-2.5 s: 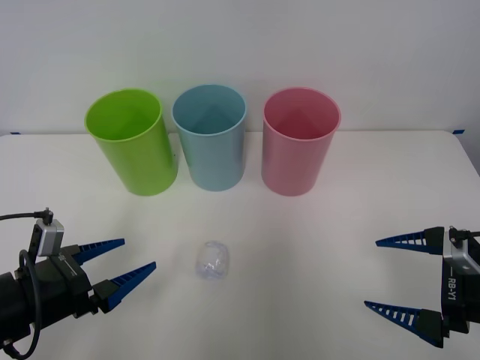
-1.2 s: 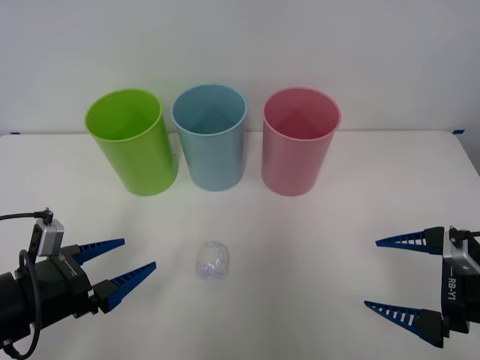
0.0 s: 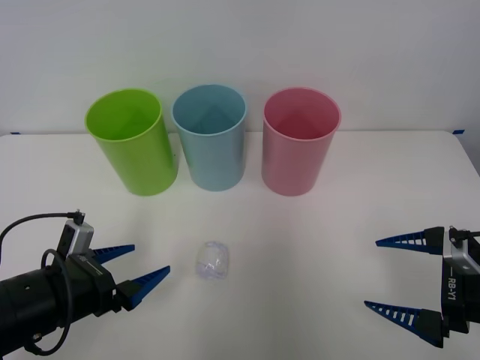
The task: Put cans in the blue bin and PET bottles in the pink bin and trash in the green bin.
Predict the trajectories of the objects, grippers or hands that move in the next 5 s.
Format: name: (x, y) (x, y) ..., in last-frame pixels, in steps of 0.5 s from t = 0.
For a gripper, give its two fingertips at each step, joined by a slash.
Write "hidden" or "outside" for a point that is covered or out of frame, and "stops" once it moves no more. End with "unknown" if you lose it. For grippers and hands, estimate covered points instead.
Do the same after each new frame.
robot's left gripper: (168, 269)/(135, 249) (188, 272)/(155, 255) (197, 275)/(166, 255) (202, 274)/(171, 254) (203, 277)/(173, 254) (213, 282)/(183, 257) (219, 276)/(189, 252) (224, 273)/(194, 249) (229, 273)/(199, 249) stops

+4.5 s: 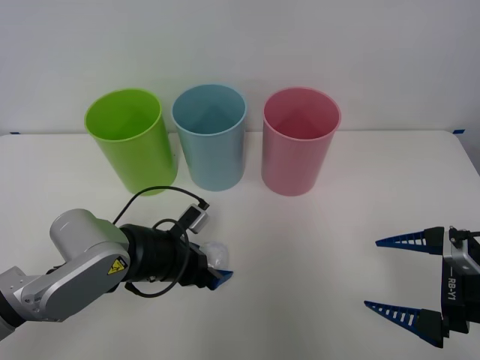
crumpled white paper ball: (212, 260) (212, 260) (212, 260) (212, 260) (213, 259) (210, 247) (205, 231) (200, 212) (180, 163) (160, 113) (138, 70)
robot's left gripper: (230, 273)/(200, 249) (231, 274)/(201, 249) (232, 275)/(202, 249) (221, 266)/(211, 257) (220, 264)/(214, 259) (225, 259)/(219, 254) (222, 239)/(217, 234) (214, 217)/(208, 213) (211, 176)/(207, 171) (187, 106)/(182, 104) (153, 67)/(146, 65)

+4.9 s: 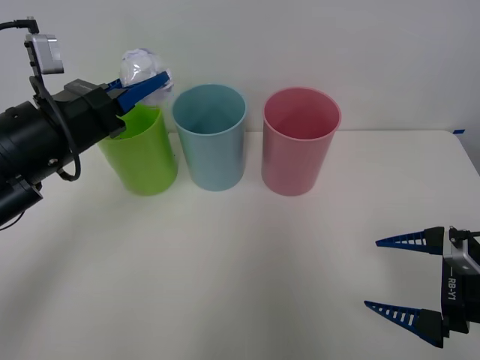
crumpled white paper ball: (145, 77) (121, 52) (115, 41) (109, 51) (112, 71) (111, 84) (111, 88) (109, 89) hidden hidden hidden
robot's left gripper: (161, 74)/(155, 72) (134, 45)/(127, 44) (127, 34)/(119, 33) (123, 48)/(115, 47) (125, 70)/(118, 68) (123, 84)/(116, 83) (124, 89)/(117, 89) (126, 89)/(108, 88) (133, 87)/(97, 84) (133, 85)/(97, 82) (134, 83)/(98, 81)

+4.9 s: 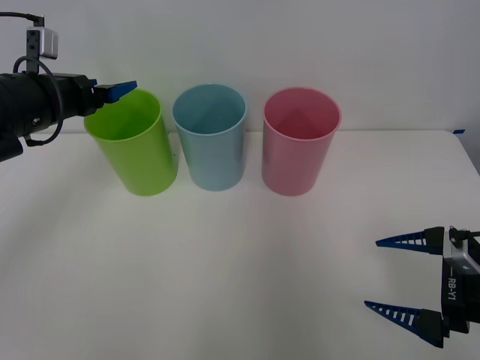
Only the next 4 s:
robot's left gripper: (134, 85)/(98, 82) (133, 59)/(96, 58) (115, 28)/(85, 36) (81, 44)/(60, 52) (62, 114)/(43, 112) (69, 189)/(51, 179) (94, 256)/(71, 241) (108, 278)/(80, 262) (110, 287)/(83, 270)

